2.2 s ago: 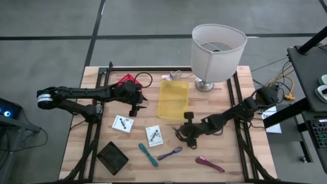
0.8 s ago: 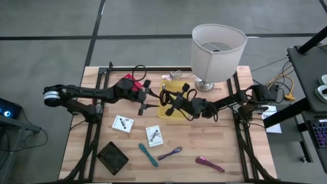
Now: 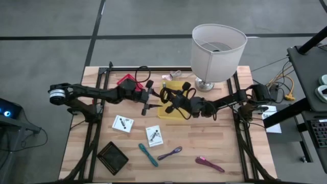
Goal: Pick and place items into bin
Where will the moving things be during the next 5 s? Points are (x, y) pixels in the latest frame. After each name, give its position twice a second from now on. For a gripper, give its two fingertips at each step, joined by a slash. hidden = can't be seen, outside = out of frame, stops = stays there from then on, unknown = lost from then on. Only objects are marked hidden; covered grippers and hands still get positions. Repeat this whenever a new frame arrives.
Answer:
coiled black cable: (165, 95) (167, 98) (168, 102) (168, 104) stops
magenta brush: (209, 164) (209, 164) (209, 164) (209, 164) (209, 164) (209, 164) (209, 164) (209, 164) hidden (200, 157) (188, 133)
robot's left gripper: (163, 98)/(162, 105) (158, 97)/(157, 103) (156, 97)/(155, 104) stops
robot's right gripper: (166, 87)/(166, 87) (172, 90)/(172, 90) (169, 96)/(171, 93) (172, 98)/(175, 92) (174, 112)/(175, 105) (192, 140)/(192, 133) (207, 163)/(209, 156) (208, 166)/(210, 156) (208, 166)/(209, 158) (202, 160)/(202, 159) (183, 131)/(183, 130)

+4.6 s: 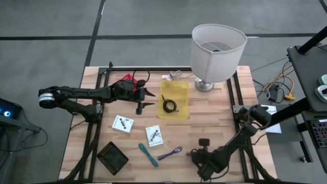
magenta brush: (200, 157) (185, 127) (178, 105) (172, 101) (172, 99) stops
purple brush: (170, 153) (170, 153) (170, 153) (170, 153) (170, 153) (170, 153) (170, 153) (170, 153) (171, 147) (171, 125) (171, 104)
robot's right gripper: (197, 154)/(197, 154) (181, 123)/(181, 123) (173, 103)/(173, 103) (169, 99)/(170, 97) (167, 125)/(165, 119) (172, 151)/(168, 145) (172, 155)/(169, 149) (174, 156)/(171, 151) (176, 152)/(176, 152) (171, 122)/(171, 122) (174, 101)/(174, 100)

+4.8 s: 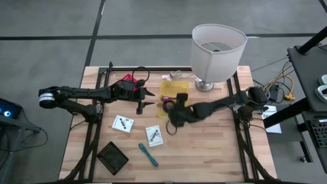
teal brush: (148, 155) (148, 155) (148, 155) (148, 155) (148, 155) (148, 155) (148, 155) (152, 148) (156, 139) (161, 130) (164, 116)
robot's left gripper: (155, 95)/(154, 102) (155, 95)/(154, 102) (153, 97)/(153, 103) (156, 109)/(153, 115) (156, 121)/(153, 128) (153, 130)/(150, 136) (147, 142)/(144, 147) (146, 147)/(144, 152) (142, 152)/(142, 153) (153, 132)/(153, 133) (164, 103)/(164, 104)
robot's right gripper: (173, 106)/(173, 106) (173, 104)/(174, 99) (167, 124)/(168, 118) (181, 128)/(181, 122) (183, 125)/(183, 120) (183, 119)/(184, 115) (183, 118)/(184, 113) stops

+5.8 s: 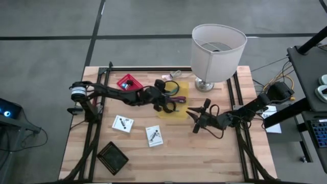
white product box: (123, 124) (123, 124) (123, 124) (123, 124) (123, 124) (124, 124) (126, 124) (127, 124) (127, 124) (128, 125) (126, 130)
robot's left gripper: (170, 91)/(169, 95) (152, 100)/(151, 106) (135, 109)/(134, 115) (130, 113)/(129, 118) (130, 114)/(128, 120) (129, 115)/(128, 121) (132, 115)/(131, 121) (133, 114)/(132, 120) (134, 116)/(133, 121) (133, 120)/(133, 120) (134, 120)/(134, 120)

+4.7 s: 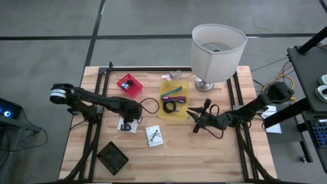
white product box: (128, 125) (124, 133) (121, 142) (115, 151) (111, 155) (113, 156) stops
robot's left gripper: (133, 120)/(133, 120) (132, 120)/(132, 120) (130, 132)/(130, 132) (121, 147)/(121, 147) (117, 151)/(117, 151) (118, 150)/(118, 151) (119, 148)/(118, 152) (124, 143)/(122, 148) (139, 125)/(138, 131) (154, 124)/(152, 129) (154, 135)/(151, 139)

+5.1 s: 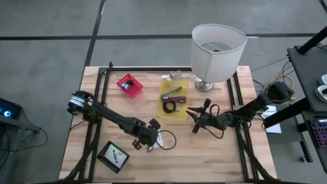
white product box: (154, 137) (153, 138) (153, 139) (154, 139) (153, 140) (152, 140) (155, 139) (155, 138) (149, 142) (140, 150) (128, 153)
robot's left gripper: (154, 137)/(151, 140) (157, 134)/(154, 138) (160, 133)/(156, 136) (162, 135)/(158, 138) (160, 139)/(156, 141) (157, 139)/(155, 140) (161, 139)/(161, 139) (161, 134)/(161, 134) (154, 135)/(154, 135) (144, 143)/(144, 143) (131, 146)/(131, 146)

